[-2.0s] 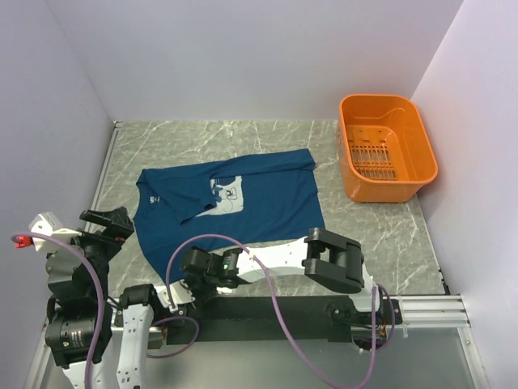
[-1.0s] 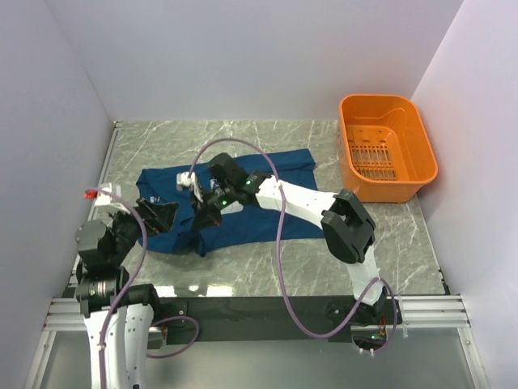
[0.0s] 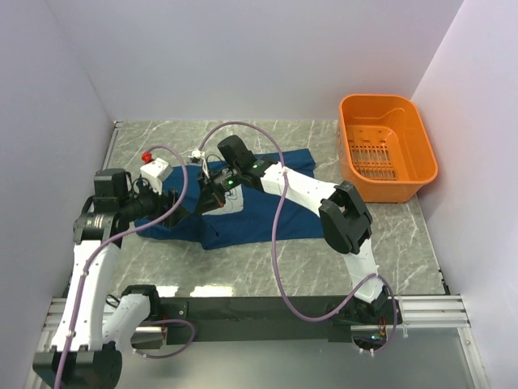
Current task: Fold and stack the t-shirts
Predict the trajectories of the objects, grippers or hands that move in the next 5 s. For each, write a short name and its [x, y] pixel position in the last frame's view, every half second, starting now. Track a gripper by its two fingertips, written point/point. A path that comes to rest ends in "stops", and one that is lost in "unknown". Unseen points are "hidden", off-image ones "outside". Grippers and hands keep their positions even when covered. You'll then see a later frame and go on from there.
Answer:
blue t-shirt with white print: [229, 201] [229, 201] [229, 201] [229, 201] [229, 201] [229, 201] [229, 201] [228, 197] [226, 191] [225, 188] [224, 187]
robot's left gripper: [173, 201]/[188, 211] [179, 208]/[191, 215] [188, 214]/[188, 214] [184, 212]/[184, 212] [184, 211]/[184, 211] [184, 211]/[184, 211] [182, 210]/[182, 210] [176, 187]/[176, 187] [167, 158]/[167, 158] [167, 149]/[167, 149] [170, 149]/[170, 149]
robot's right gripper: [194, 215]/[194, 215] [193, 214]/[193, 214] [192, 213]/[192, 213] [255, 214]/[255, 205] [323, 235]/[324, 226] [324, 237]/[324, 230] [323, 237]/[323, 236] [321, 215]/[321, 215] [318, 199]/[318, 199] [316, 184]/[316, 184] [316, 184]/[316, 184]

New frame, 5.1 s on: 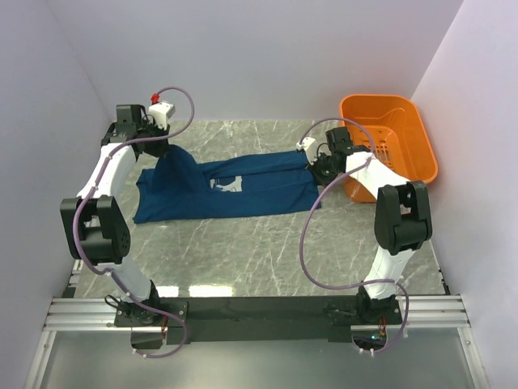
robot's left gripper: [169, 149]/[169, 149] [169, 152]/[169, 152] [169, 151]/[169, 151] [170, 151]/[170, 151] [170, 152]/[170, 152] [155, 142]/[174, 146] [138, 187]/[154, 176] [144, 208]/[157, 196] [136, 213]/[149, 202] [145, 211]/[147, 210] [147, 209]/[147, 209]
robot's right gripper: [316, 183]/[316, 183] [315, 180]/[315, 180] [315, 181]/[315, 181] [316, 182]/[316, 182] [316, 182]/[316, 182] [311, 178]/[317, 173] [308, 194]/[314, 190] [311, 204]/[317, 200] [313, 204]/[321, 201] [316, 204]/[323, 201] [317, 207]/[324, 205]

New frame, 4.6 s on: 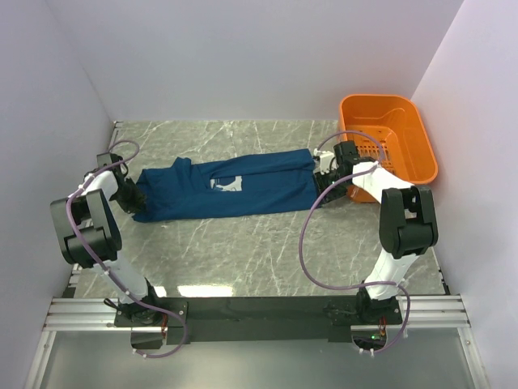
blue t-shirt with white print: [227, 187] [227, 187] [227, 187] [239, 197] [244, 201] [244, 206] [244, 210] [244, 211] stops
robot's left gripper: [146, 210]/[146, 210] [148, 209]/[148, 209] [147, 207]/[147, 207] [145, 212]/[145, 212] [143, 220]/[143, 220] [151, 241]/[151, 241] [153, 241]/[153, 241] [158, 243]/[158, 243] [158, 243]/[158, 243] [156, 241]/[156, 241] [152, 241]/[152, 241]
robot's right gripper: [318, 204]/[325, 201] [316, 208]/[323, 205] [320, 207]/[320, 207] [333, 225]/[333, 225] [341, 227]/[341, 227] [344, 232]/[344, 232] [344, 234]/[346, 232] [341, 227]/[348, 224] [338, 227]/[342, 225] [341, 227]/[341, 227] [349, 229]/[349, 229]

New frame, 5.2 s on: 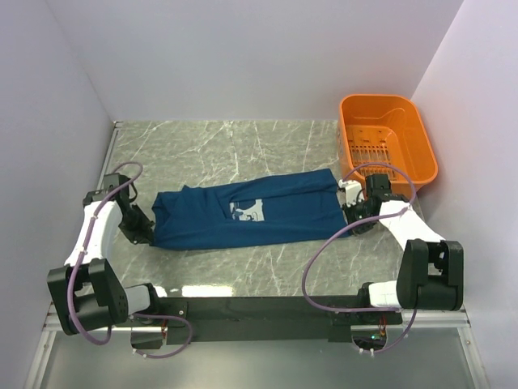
blue t-shirt with white print: [249, 214] [255, 220] [257, 223] [255, 225] [255, 225] [255, 225] [250, 219] [240, 206] [231, 194] [225, 188] [225, 188]
robot's left gripper: [154, 242]/[154, 242] [160, 255]/[160, 255] [162, 264]/[162, 264] [153, 254]/[173, 245] [158, 225]/[168, 215] [162, 220]/[169, 211] [166, 211]/[167, 210] [161, 187]/[161, 187] [161, 153]/[161, 153] [166, 117]/[175, 108] [129, 138]/[148, 126]
robot's right gripper: [350, 233]/[350, 233] [357, 235]/[357, 235] [358, 234]/[358, 234] [356, 232]/[360, 230] [339, 220]/[343, 217] [325, 197]/[329, 194] [325, 199]/[329, 196] [325, 199]/[329, 196] [325, 200]/[329, 197] [325, 198]/[329, 195] [300, 212]/[302, 204]

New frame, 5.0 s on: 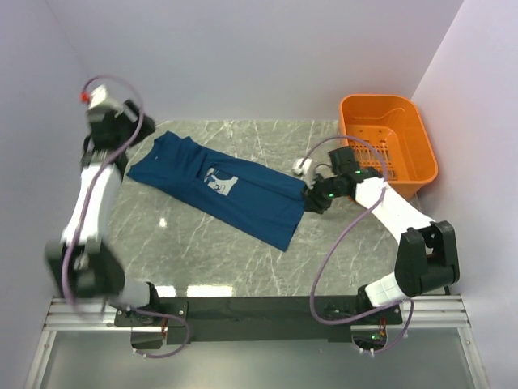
blue t-shirt with white print: [225, 188] [225, 188] [225, 188] [225, 188] [224, 194] [220, 214] stops
robot's left gripper: [133, 133]/[151, 121] [121, 209]/[134, 188] [127, 198]/[134, 182] [137, 183]/[141, 176] [139, 174]/[139, 174] [139, 175]/[139, 175] [107, 169]/[115, 157] [122, 188]/[131, 176] [136, 198]/[144, 186] [141, 203]/[149, 191] [143, 203]/[150, 191]
robot's right gripper: [303, 210]/[306, 202] [269, 240]/[270, 230] [269, 246]/[270, 236] [270, 246]/[272, 237] [270, 244]/[270, 244] [248, 286]/[248, 284] [247, 239]/[248, 228] [236, 179]/[245, 176] [229, 176]/[232, 176] [216, 176]/[216, 176] [225, 180]/[225, 180]

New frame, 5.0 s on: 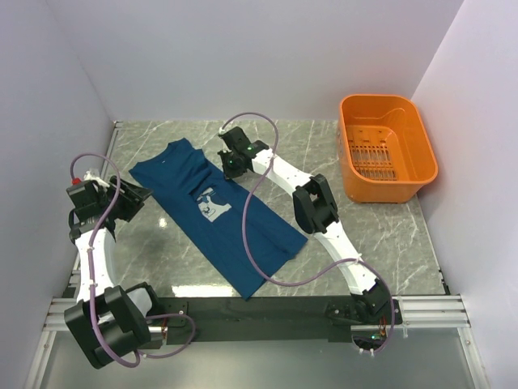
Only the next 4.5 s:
blue t-shirt with white print: [219, 215] [219, 215] [219, 215] [219, 215] [224, 215] [237, 213] [244, 210] stops
robot's left gripper: [143, 203]/[151, 191] [160, 200]/[168, 189] [211, 162]/[214, 159] [218, 169]/[218, 169] [218, 170]/[218, 170] [246, 163]/[246, 163] [253, 164]/[261, 163] [211, 145]/[235, 154] [258, 269]/[268, 297] [238, 285]/[255, 304]
robot's right gripper: [225, 180]/[225, 180] [229, 179]/[229, 179] [242, 162]/[248, 160] [272, 156]/[276, 155] [285, 156]/[288, 156] [292, 154]/[296, 153] [296, 157]/[301, 155] [316, 222]/[313, 208] [321, 265]/[312, 253] [322, 265]/[313, 252]

